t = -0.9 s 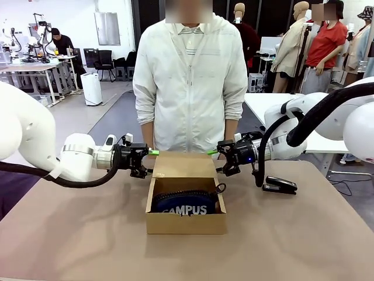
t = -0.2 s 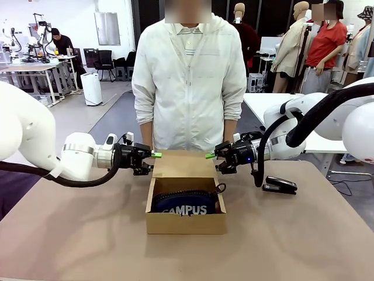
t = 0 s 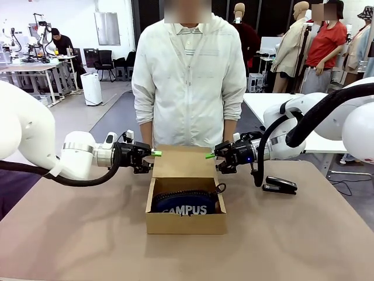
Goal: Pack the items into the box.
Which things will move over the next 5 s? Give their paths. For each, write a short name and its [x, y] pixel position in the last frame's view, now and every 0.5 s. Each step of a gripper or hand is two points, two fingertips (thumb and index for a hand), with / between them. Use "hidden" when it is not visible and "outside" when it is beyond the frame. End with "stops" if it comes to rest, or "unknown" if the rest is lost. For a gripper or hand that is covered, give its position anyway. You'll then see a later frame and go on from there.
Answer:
brown cardboard box: [186, 191] [186, 184] [186, 182] [186, 181] [186, 182] [186, 185] [186, 194] [186, 203] stops
robot's left gripper: [162, 155]/[161, 166] [157, 142]/[157, 152] [155, 139]/[155, 149] [155, 141]/[155, 150] [161, 148]/[161, 150] [159, 154]/[161, 148] [160, 170]/[164, 161] [148, 181]/[155, 166] [118, 169]/[120, 153] [148, 170]/[151, 153] [169, 205]/[174, 188]
robot's right gripper: [209, 169]/[205, 157] [207, 159]/[204, 147] [208, 157]/[203, 147] [207, 158]/[203, 148] [206, 156]/[204, 149] [208, 156]/[209, 155] [207, 163]/[210, 167] [222, 170]/[227, 178] [235, 151]/[236, 156] [201, 161]/[202, 168] [209, 180]/[210, 193]

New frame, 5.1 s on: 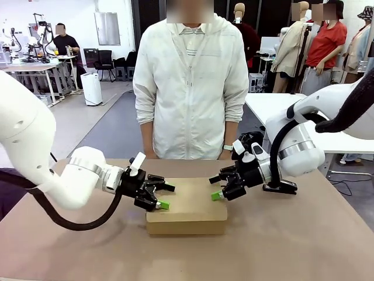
hand on the left: [160, 166]/[155, 174] [160, 166]/[156, 174] [160, 166]/[156, 174] [162, 166]/[158, 174] [168, 155]/[164, 160] [161, 179]/[153, 191] [163, 203]/[157, 210] [163, 204]/[158, 210] [160, 208]/[157, 211] [157, 192]/[153, 201] [168, 142]/[164, 146]
hand on the right: [217, 166]/[220, 174] [217, 166]/[220, 174] [217, 166]/[220, 174] [219, 166]/[222, 174] [217, 150]/[220, 156] [213, 186]/[219, 200] [213, 202]/[214, 210] [213, 202]/[212, 207] [216, 210]/[220, 223] [229, 187]/[233, 201] [207, 146]/[208, 151]
robot's left gripper: [170, 206]/[175, 190] [168, 205]/[174, 189] [148, 178]/[154, 162] [96, 151]/[106, 156] [80, 150]/[85, 168] [82, 150]/[89, 166] stops
robot's right gripper: [209, 183]/[211, 197] [208, 184]/[209, 198] [213, 161]/[215, 166] [254, 155]/[256, 138] [284, 150]/[287, 128] stops

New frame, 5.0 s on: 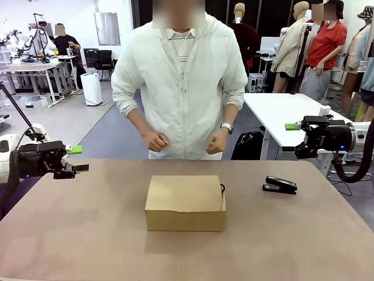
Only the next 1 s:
hand on the left: [168, 142]/[164, 146] [159, 165]/[155, 173] [154, 165]/[150, 173]
hand on the right: [207, 146]/[208, 151] [219, 166]/[221, 174] [216, 166]/[219, 174]

